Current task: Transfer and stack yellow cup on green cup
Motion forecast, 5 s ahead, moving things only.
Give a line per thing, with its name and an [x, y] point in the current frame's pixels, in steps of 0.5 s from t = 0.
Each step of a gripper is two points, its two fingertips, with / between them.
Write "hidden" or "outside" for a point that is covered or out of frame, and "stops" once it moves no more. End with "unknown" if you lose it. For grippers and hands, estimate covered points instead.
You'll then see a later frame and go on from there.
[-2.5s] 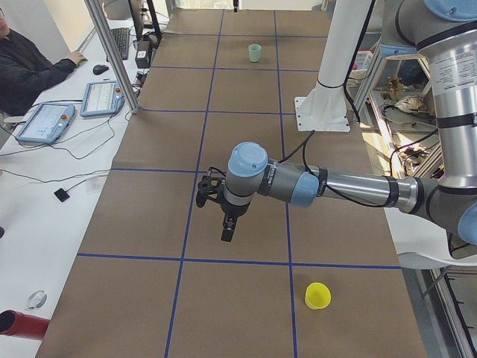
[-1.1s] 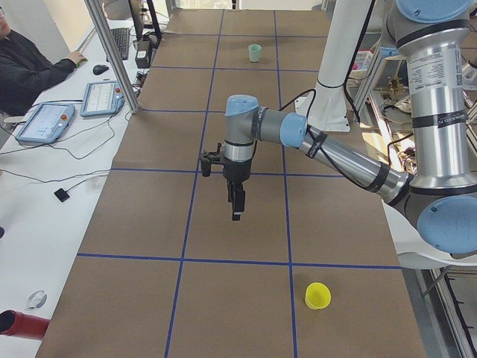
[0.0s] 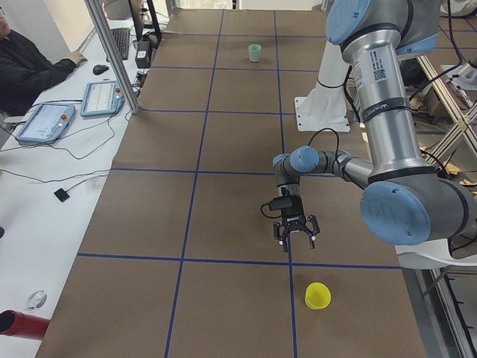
yellow cup: [317, 296] [317, 296] [317, 296] [317, 296] [317, 296] [319, 298] [320, 299] [316, 303] [278, 278] [221, 235] [163, 192]
robot's left gripper: [311, 249]/[286, 252] [323, 259]/[299, 265] [326, 269]/[302, 277] [329, 279]/[305, 287] [330, 288]/[306, 297] [332, 297]/[308, 307] [334, 309]/[315, 317] [327, 312]/[307, 319] [281, 307]/[260, 310] [203, 267]/[187, 265] [147, 210]/[139, 201]

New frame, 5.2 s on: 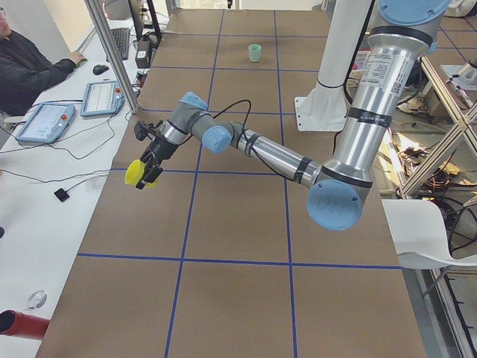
yellow cup: [140, 175] [165, 151] [191, 128] [214, 107] [230, 95] [240, 86] stops
robot's left gripper: [139, 190]/[136, 180] [157, 150]/[161, 139] [185, 133]/[191, 122] [213, 114]/[221, 104] [235, 97]/[244, 89] [239, 90]/[249, 83] stops
robot's right gripper: [229, 9]/[231, 6] [219, 22]/[220, 19] [210, 37]/[211, 33] [212, 57]/[214, 55] [221, 70]/[224, 68] [228, 76]/[231, 74] [235, 78]/[237, 77] [239, 78]/[241, 77] [239, 80]/[241, 78] stops

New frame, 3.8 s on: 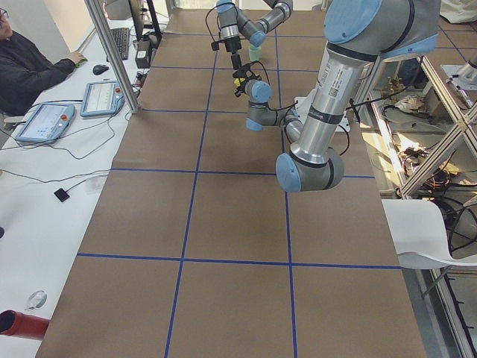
yellow cup: [241, 84] [241, 83] [241, 83] [241, 83] [241, 83] [241, 83] [236, 75] [222, 58] [207, 42] [217, 38] [232, 37]
robot's left gripper: [238, 87]/[249, 80] [238, 87]/[249, 80] [238, 87]/[249, 79] [238, 86]/[248, 79] [238, 86]/[249, 79] [238, 86]/[249, 78] [237, 84]/[251, 73] [233, 87]/[246, 75] [215, 100]/[227, 88] [188, 117]/[199, 103] [167, 125]/[178, 109]
robot's right gripper: [239, 79]/[241, 78] [240, 81]/[242, 79] [241, 81]/[242, 80] [242, 82]/[243, 81] [242, 82]/[243, 81] [243, 81]/[243, 81] [240, 80]/[241, 80] [220, 66]/[220, 66] [202, 40]/[203, 40] [218, 25]/[218, 25] [235, 29]/[235, 28]

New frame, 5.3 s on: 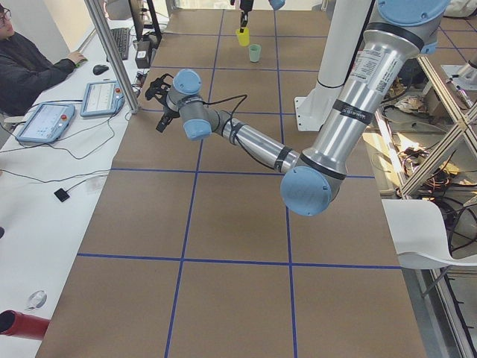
yellow cup: [243, 37] [248, 38] [252, 40] [253, 42] [253, 43] [255, 48] stops
robot's left gripper: [161, 130]/[173, 114] [158, 136]/[170, 120] [157, 138]/[169, 122] [157, 139]/[169, 124] [158, 142]/[170, 126] [158, 148]/[170, 132] [154, 188]/[168, 170] [169, 250]/[184, 229] [192, 269]/[205, 245] [212, 265]/[220, 240] [211, 262]/[219, 236]
robot's right gripper: [242, 34]/[242, 34] [248, 36]/[248, 35] [250, 37]/[250, 36] [251, 38]/[251, 38] [251, 40]/[251, 39] [252, 41]/[250, 36] [246, 37]/[244, 31] [242, 26]/[238, 18] [242, 15]/[240, 8] [243, 10]/[243, 6] [243, 9]/[242, 4]

